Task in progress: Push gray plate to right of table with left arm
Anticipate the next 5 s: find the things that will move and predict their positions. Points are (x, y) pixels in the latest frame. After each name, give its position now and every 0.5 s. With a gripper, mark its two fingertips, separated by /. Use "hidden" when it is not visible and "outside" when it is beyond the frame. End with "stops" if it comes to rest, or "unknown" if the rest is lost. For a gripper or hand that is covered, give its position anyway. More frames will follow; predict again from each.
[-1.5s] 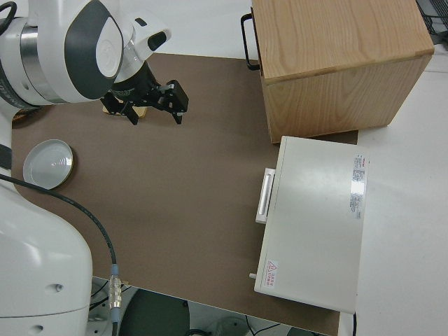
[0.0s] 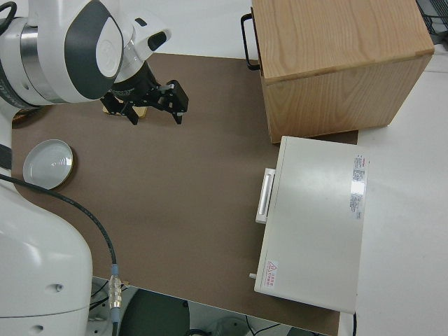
gray plate: (48, 165) (48, 165) (48, 165) (48, 165) (48, 165) (48, 165) (52, 167) (61, 170) (70, 172) (83, 176) (97, 179)
left black gripper: outside outside (20, 164)/(1, 172) (25, 165)/(6, 174) (34, 168)/(13, 176) (31, 169)/(21, 174) (33, 171)/(29, 174) (41, 174)/(38, 177) (49, 178)/(47, 179) (61, 182)/(59, 184) (75, 188)/(72, 189)

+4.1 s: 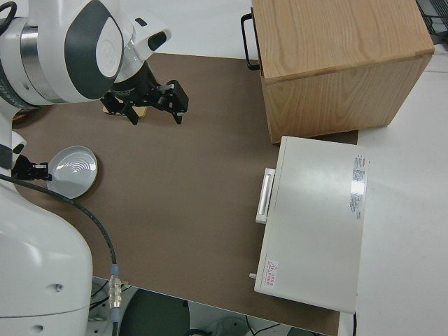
gray plate: (72, 173) (86, 177) (100, 180) (114, 183) (128, 185) (141, 190) (153, 195) (166, 201) (172, 204) (176, 204) (177, 203)
left black gripper: (51, 178)/(49, 180) (65, 184)/(63, 185) (78, 189)/(76, 190) (91, 193)/(89, 194) (105, 196)/(103, 198) (118, 202)/(116, 203) (131, 208)/(128, 209) (143, 214)/(140, 215) (150, 216)/(148, 217) (156, 214)/(143, 220) (153, 204)/(129, 214)

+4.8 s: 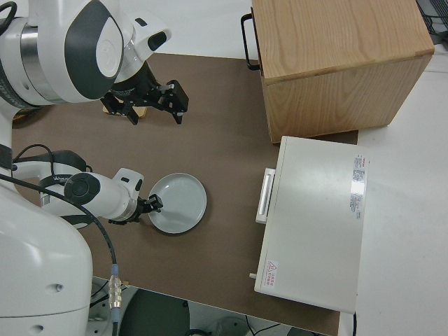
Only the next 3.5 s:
left black gripper: (160, 211)/(138, 221) (143, 194)/(116, 203) (125, 177)/(95, 185) outside outside outside outside outside

